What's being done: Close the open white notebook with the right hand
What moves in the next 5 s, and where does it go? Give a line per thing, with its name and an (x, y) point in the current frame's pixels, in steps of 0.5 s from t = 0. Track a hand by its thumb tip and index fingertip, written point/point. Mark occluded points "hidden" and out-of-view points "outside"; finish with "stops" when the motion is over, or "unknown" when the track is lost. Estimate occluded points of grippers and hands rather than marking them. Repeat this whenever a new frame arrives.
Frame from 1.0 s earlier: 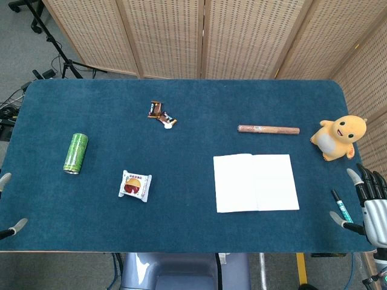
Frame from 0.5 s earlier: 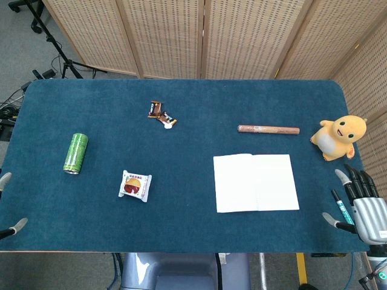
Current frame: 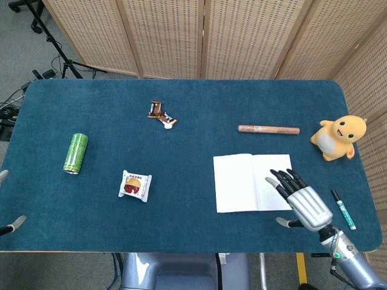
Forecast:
white notebook with yellow cover: (255, 183) (255, 183) (255, 183) (255, 183) (255, 183) (255, 183) (255, 180) (255, 179) (258, 176) (265, 172) (276, 168)
right robot hand: (277, 219)/(266, 178) (250, 224)/(232, 189) (242, 216)/(223, 185) (241, 212)/(221, 182) (238, 211)/(218, 183) (237, 210)/(218, 184) (233, 206)/(219, 185) (232, 203)/(222, 184) (238, 199)/(229, 179) (253, 193)/(246, 173) (272, 189)/(269, 170)

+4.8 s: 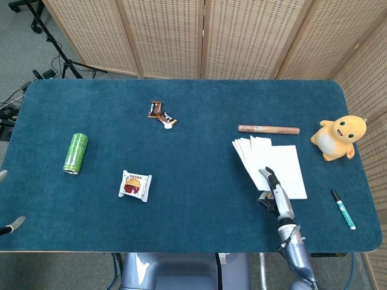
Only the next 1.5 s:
white notebook with yellow cover: (271, 169) (284, 167) stops
right robot hand: (266, 190)/(259, 170) (281, 188)/(284, 171) (290, 180)/(313, 154) (296, 175)/(330, 144)

